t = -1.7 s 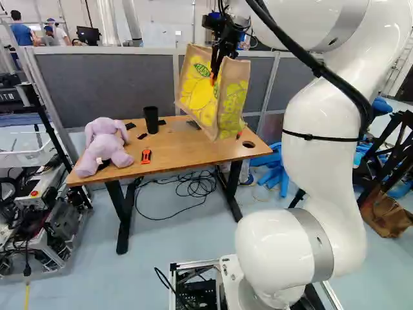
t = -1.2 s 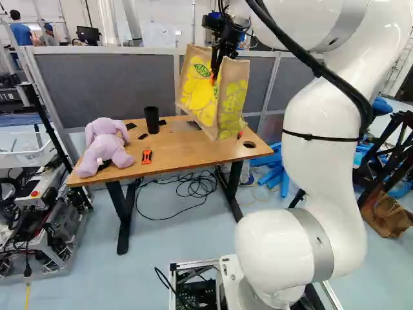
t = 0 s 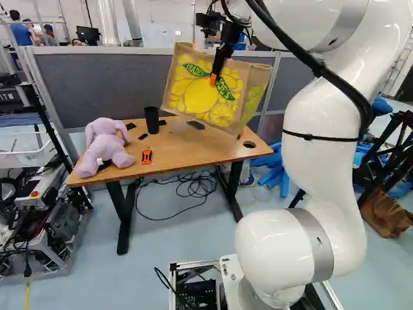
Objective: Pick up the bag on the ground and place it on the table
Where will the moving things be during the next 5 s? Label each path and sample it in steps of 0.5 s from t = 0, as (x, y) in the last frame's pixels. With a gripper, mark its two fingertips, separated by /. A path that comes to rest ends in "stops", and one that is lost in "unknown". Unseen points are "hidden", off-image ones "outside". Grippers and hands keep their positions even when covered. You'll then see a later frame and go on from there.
lemon-print tote bag: (214, 89) (212, 89) (210, 89) (209, 89) (208, 93) (207, 101) (207, 108) (207, 115) (206, 119) stops
robot's right gripper: (212, 86)/(213, 86) (212, 86)/(213, 86) (212, 86)/(212, 86) (212, 86)/(212, 86) (212, 91)/(211, 91) (211, 99)/(211, 99) (211, 107)/(210, 106) (210, 113)/(210, 113) (209, 118)/(209, 117) (210, 119)/(209, 116) (212, 118)/(209, 109)

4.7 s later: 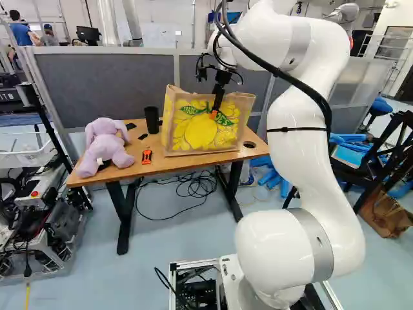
lemon-print tote bag: (205, 121) (205, 121) (205, 121) (205, 121) (205, 121) (205, 121) (206, 118) (205, 113) (204, 109) stops
robot's right gripper: (210, 120)/(209, 114) (212, 116)/(209, 106) (213, 109)/(210, 99) (213, 102)/(211, 91) (214, 97)/(211, 85) stops

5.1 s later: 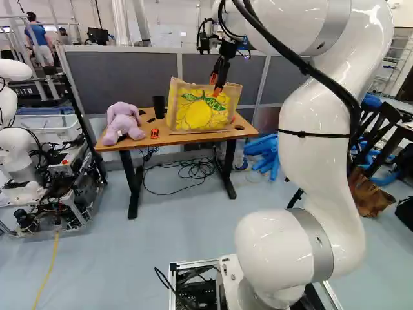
robot's right gripper: (213, 97)/(211, 85) (213, 100)/(213, 87) (213, 105)/(217, 91) (212, 111)/(221, 96) (213, 117)/(227, 102) (214, 124)/(233, 111) (214, 130)/(237, 120) (214, 134)/(240, 127) (214, 137)/(241, 134) (214, 139)/(242, 138) (214, 140)/(242, 139)

